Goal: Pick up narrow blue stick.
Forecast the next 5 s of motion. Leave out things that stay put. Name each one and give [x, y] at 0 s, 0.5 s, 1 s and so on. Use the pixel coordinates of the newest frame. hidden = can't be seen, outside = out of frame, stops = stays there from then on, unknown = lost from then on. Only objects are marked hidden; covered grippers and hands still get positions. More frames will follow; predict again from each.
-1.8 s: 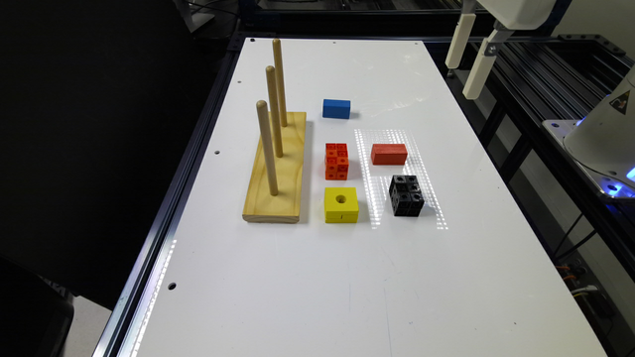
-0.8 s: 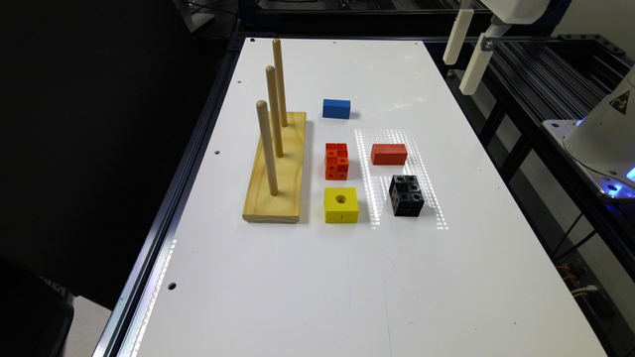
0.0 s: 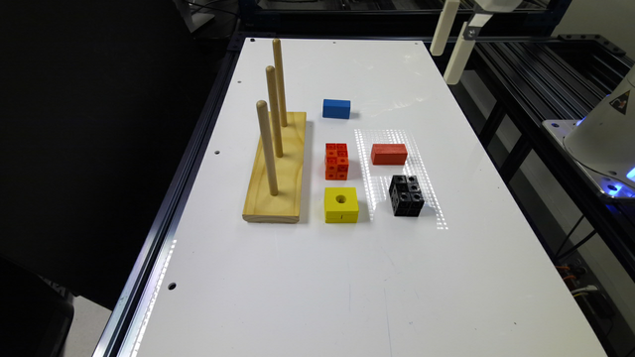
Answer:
gripper: [441, 63] [424, 63] [413, 56] [398, 51] [389, 49] [382, 40] [376, 41] [374, 37] [366, 35] [361, 55] [358, 73]

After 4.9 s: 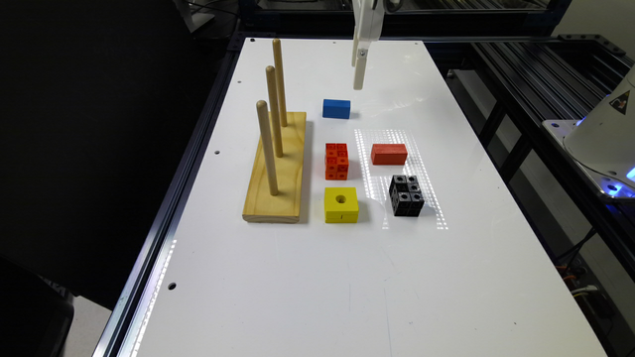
blue rectangular block: [336, 109] [336, 109] [336, 109] [336, 109] [336, 109] [336, 109] [336, 109] [336, 108] [335, 104] [336, 94] [336, 84]
gripper: [359, 70] [353, 75] [352, 86] [348, 94] [343, 96] [341, 107] [341, 106] [341, 108] [341, 104] [341, 94] [342, 86]

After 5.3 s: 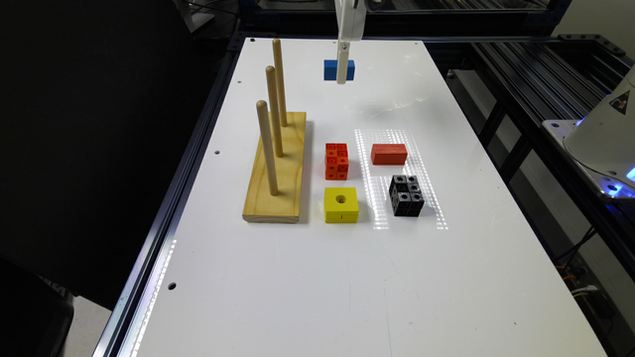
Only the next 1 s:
blue rectangular block: [339, 70] [354, 73] [360, 47]
gripper: [344, 72] [358, 75] [364, 49]

